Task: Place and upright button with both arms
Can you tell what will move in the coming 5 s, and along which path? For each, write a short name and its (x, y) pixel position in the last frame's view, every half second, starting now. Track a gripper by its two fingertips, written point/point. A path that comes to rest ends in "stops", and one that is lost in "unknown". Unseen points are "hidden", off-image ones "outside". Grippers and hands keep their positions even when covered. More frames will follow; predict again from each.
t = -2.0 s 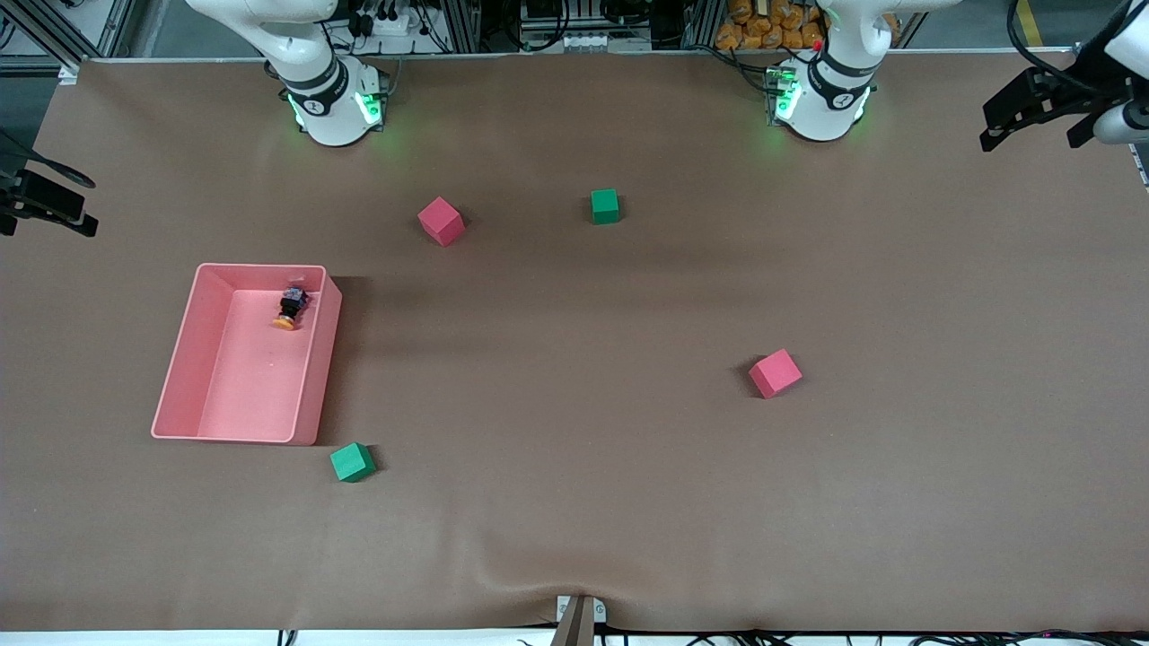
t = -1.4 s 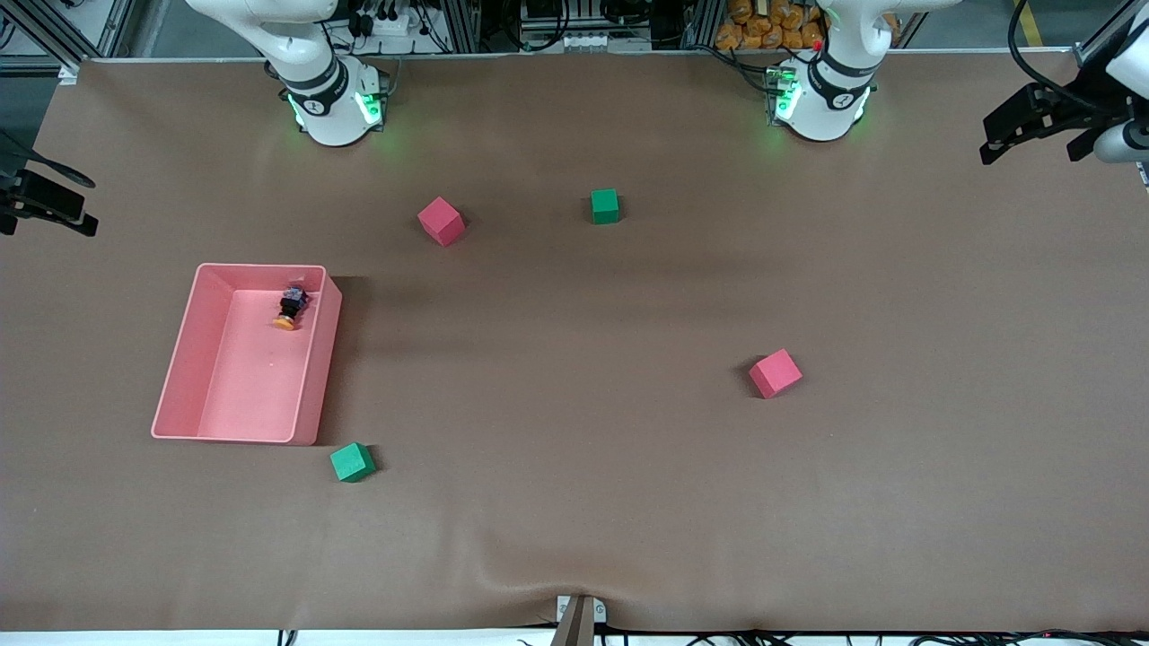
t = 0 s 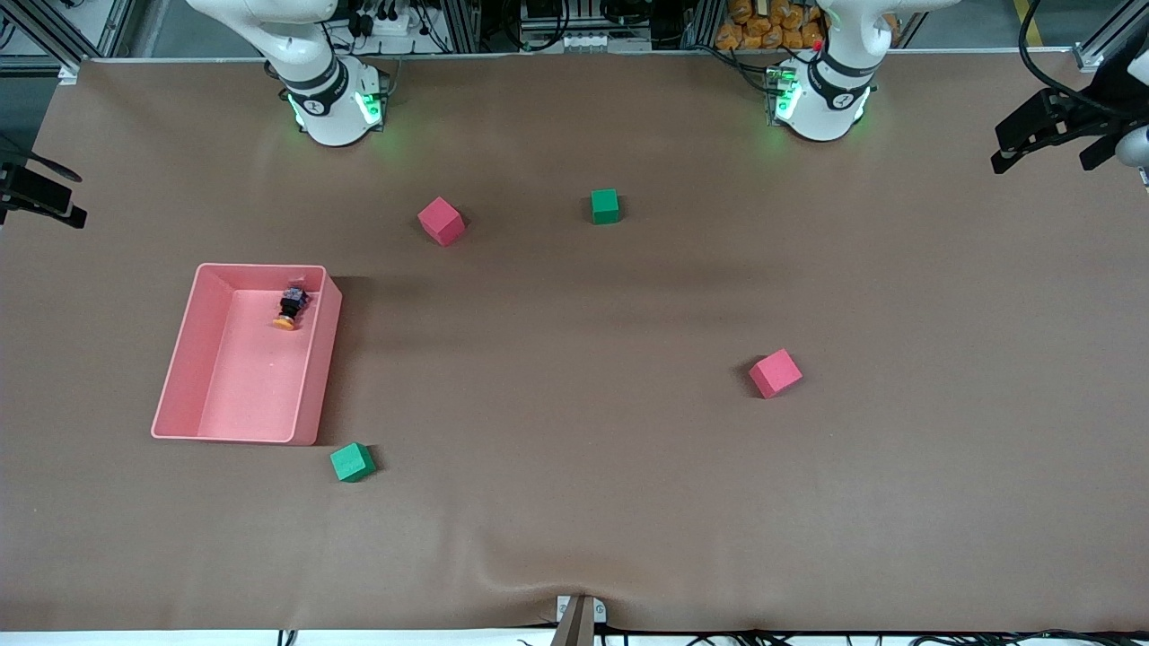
robot's left gripper: (998, 167)/(1079, 163) (1010, 167)/(1091, 160) (1020, 142)/(1102, 133) (1024, 139)/(1107, 130) (1031, 182)/(1112, 173) (1063, 196)/(1144, 184) (1080, 203)/outside (1067, 220)/outside (1052, 221)/(1136, 208) (1041, 221)/(1126, 209) (1041, 220)/(1126, 209)
robot's right gripper: (7, 217)/(82, 221) (0, 220)/(75, 223) outside/(51, 250) outside/(54, 270) outside/(60, 285) (29, 285)/(97, 291) (173, 305)/(224, 308) (206, 304)/(256, 304) (242, 319)/(285, 321) (254, 318)/(285, 320) (259, 320)/(277, 321)

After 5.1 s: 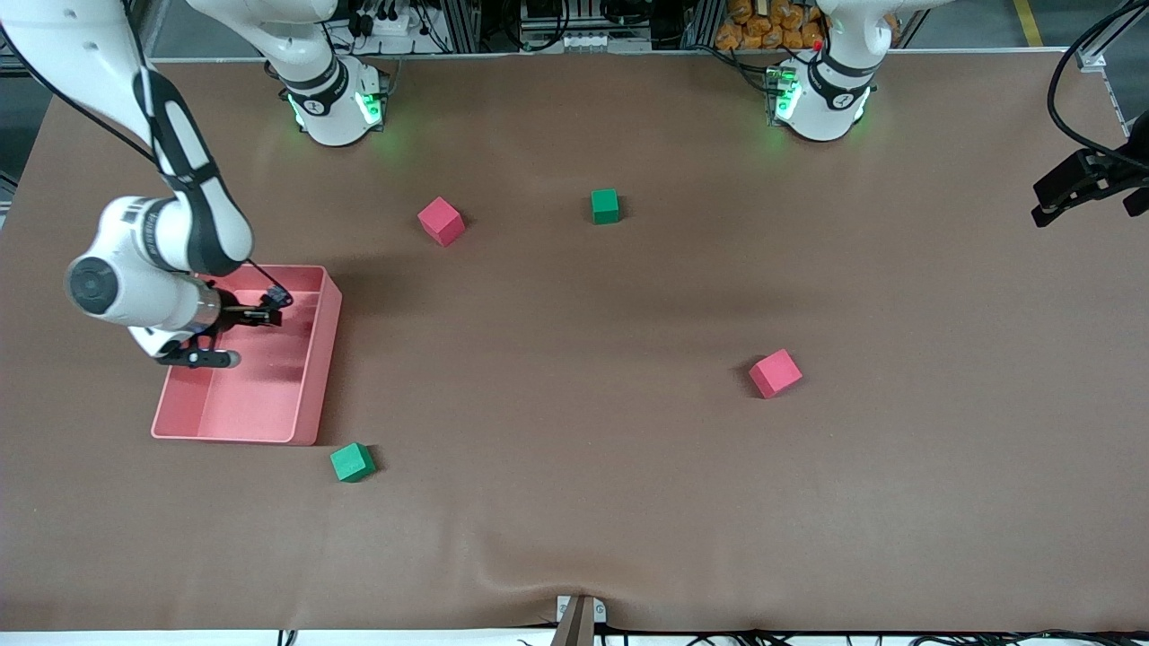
black push button with orange cap: (271, 305) (344, 315) (482, 321) (617, 320) (627, 327) (627, 327) (627, 327) (627, 327) (627, 327) (627, 327) hidden
robot's left gripper: (1040, 220)/(1126, 209) (1043, 218)/(1129, 207) (1043, 218)/(1129, 207) (1043, 218)/(1129, 207) (1043, 218)/(1129, 207) (1043, 218)/(1129, 207) (1029, 218)/(1115, 209) (1008, 219)/(1094, 212) (967, 231)/(1050, 229) (817, 292)/(886, 305) (657, 324)/(713, 330)
robot's right gripper: (252, 320)/(270, 321) (260, 335)/(283, 331) (473, 349)/(495, 340) (594, 342)/(613, 332) (589, 351)/(632, 329) (474, 359)/(531, 341) (245, 355)/(318, 351) (83, 248)/(159, 249) (51, 233)/(123, 229) (38, 228)/(110, 225) (33, 226)/(106, 223)

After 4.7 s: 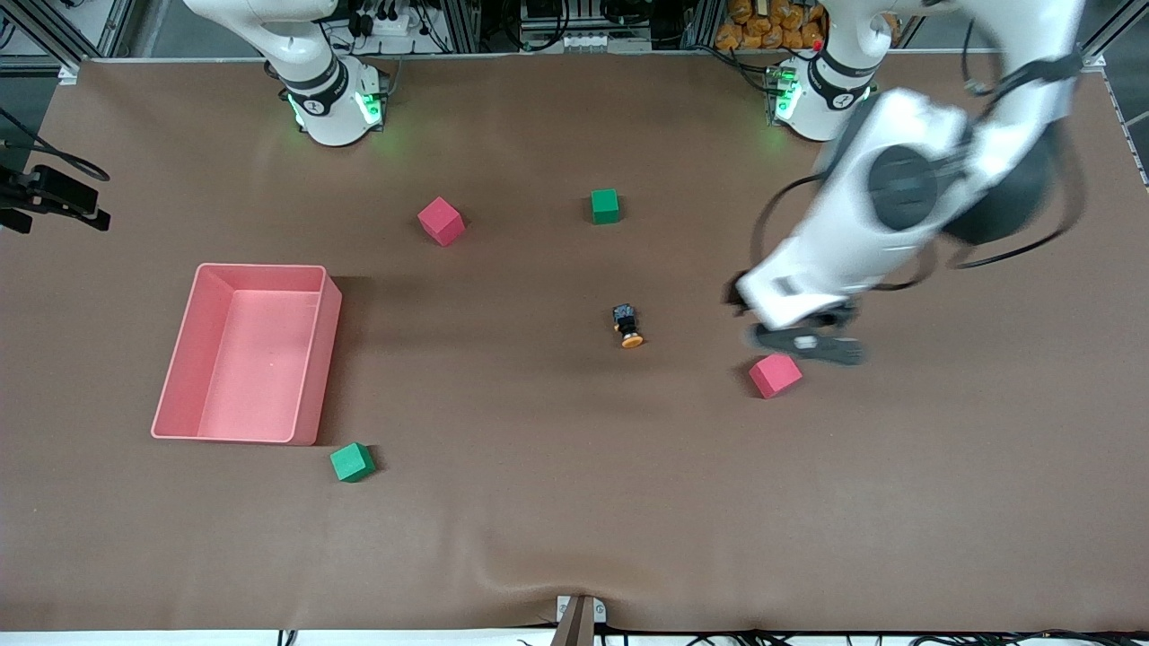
black push button with orange cap: (627, 327) hidden hidden hidden hidden hidden hidden hidden (521, 331) (489, 330) (483, 322)
robot's left gripper: (741, 312)/(804, 325) (626, 327)/(678, 328) (602, 325)/(649, 318) (605, 325)/(648, 312) (606, 321)/(643, 309) (613, 317)/(635, 310) (603, 314)/(621, 307) (546, 315)/(567, 310) (503, 340)/(526, 340) (478, 347)/(500, 352) (472, 321)/(491, 326)

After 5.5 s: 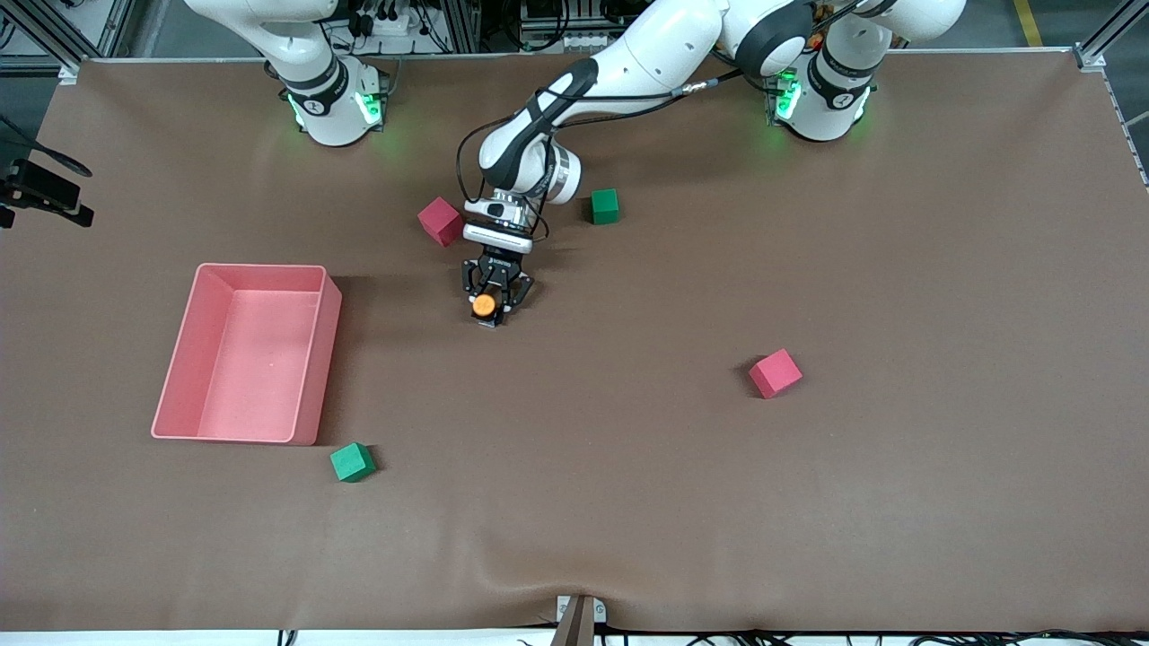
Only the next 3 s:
robot's left gripper: (476, 318)/(497, 323) (440, 290)/(487, 297) (415, 247)/(474, 244) (615, 327)/(683, 310) (853, 345)/(920, 316) (970, 281)/(1041, 270) (976, 199)/(1047, 195)

